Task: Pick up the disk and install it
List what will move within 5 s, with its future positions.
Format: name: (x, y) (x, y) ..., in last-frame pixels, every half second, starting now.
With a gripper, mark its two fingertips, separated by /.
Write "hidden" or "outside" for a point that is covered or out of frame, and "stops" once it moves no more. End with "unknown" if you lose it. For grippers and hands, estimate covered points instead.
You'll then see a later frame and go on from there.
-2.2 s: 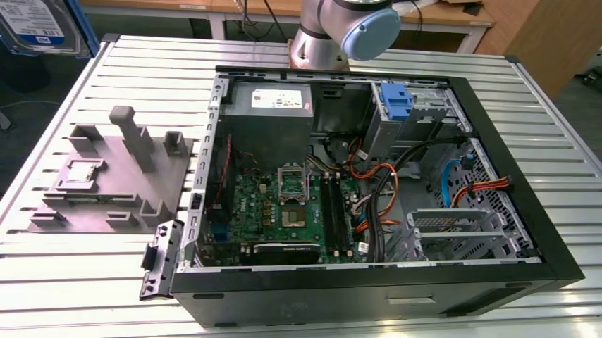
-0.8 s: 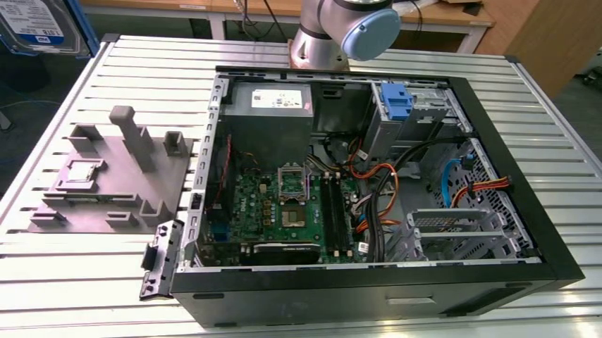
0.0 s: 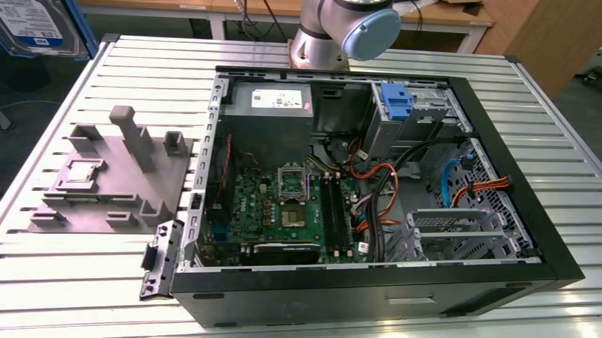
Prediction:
hard disk in blue caddy: (36, 14) (40, 15) (44, 15) (45, 15) (43, 17) (44, 18) (46, 19) (48, 20) (51, 20) (54, 21) (59, 21)

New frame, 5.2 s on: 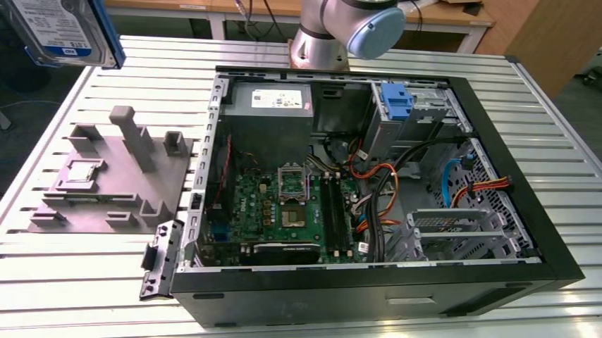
hard disk in blue caddy: (60, 22) (68, 23) (75, 23) (77, 23) (77, 23) (77, 23) (77, 24) (77, 25) (77, 26) (78, 27) (85, 28)

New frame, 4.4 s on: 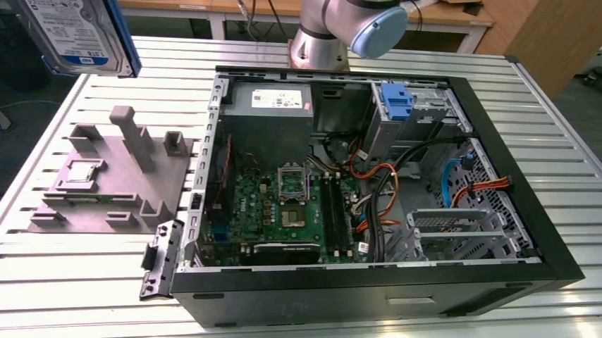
hard disk in blue caddy: (77, 27) (83, 28) (86, 29) (88, 29) (90, 30) (92, 30) (93, 30) (94, 30) (95, 30) stops

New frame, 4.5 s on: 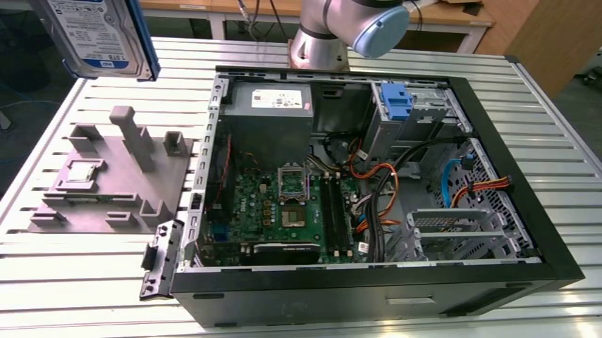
hard disk in blue caddy: (97, 30) (100, 30) (103, 30) (105, 30) (108, 30) (109, 32) (110, 34) (111, 36) (115, 37) (123, 37) (130, 37)
gripper: outside outside outside outside outside outside outside/(47, 1) outside/(49, 4) outside/(60, 5) outside/(71, 6) outside/(80, 7)

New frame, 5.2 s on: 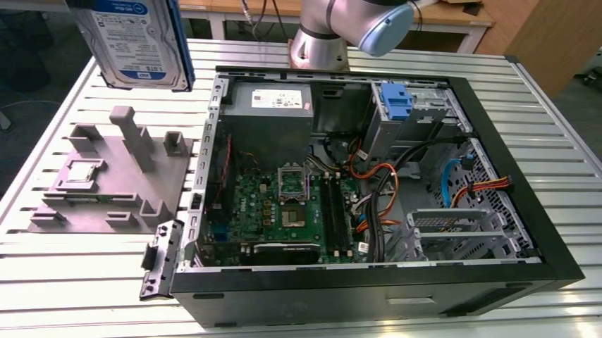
hard disk in blue caddy: (133, 38) (140, 38) (148, 38) (155, 38) (161, 38) (162, 38) (163, 39) (163, 39) (161, 42) (159, 47) (167, 47)
gripper: outside/(84, 7) outside/(93, 7) outside/(101, 8) outside/(110, 8) outside/(117, 9) outside/(119, 9) outside/(119, 9) outside/(119, 9) outside/(116, 13) (122, 5)/(113, 19) (126, 7)/(118, 21)

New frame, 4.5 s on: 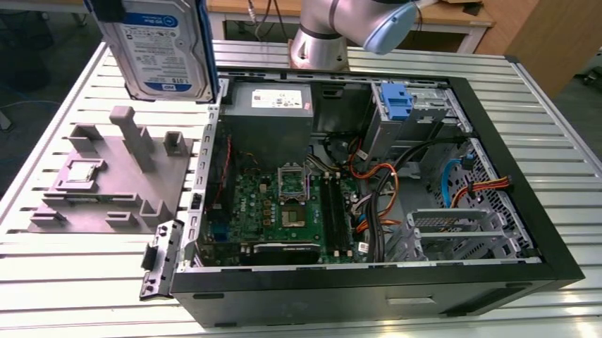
hard disk in blue caddy: (159, 47) (167, 47) (175, 48) (184, 48) (192, 49) (193, 49) (195, 49) (198, 49) (201, 49) (204, 50) (207, 50)
gripper: (122, 5)/(113, 19) (126, 7)/(118, 21) (138, 8)/(130, 22) (149, 8)/(142, 23) (158, 9)/(151, 23) (158, 9)/(151, 23) (160, 9)/(154, 23) (165, 9)/(158, 23) (171, 10)/(164, 24) stops

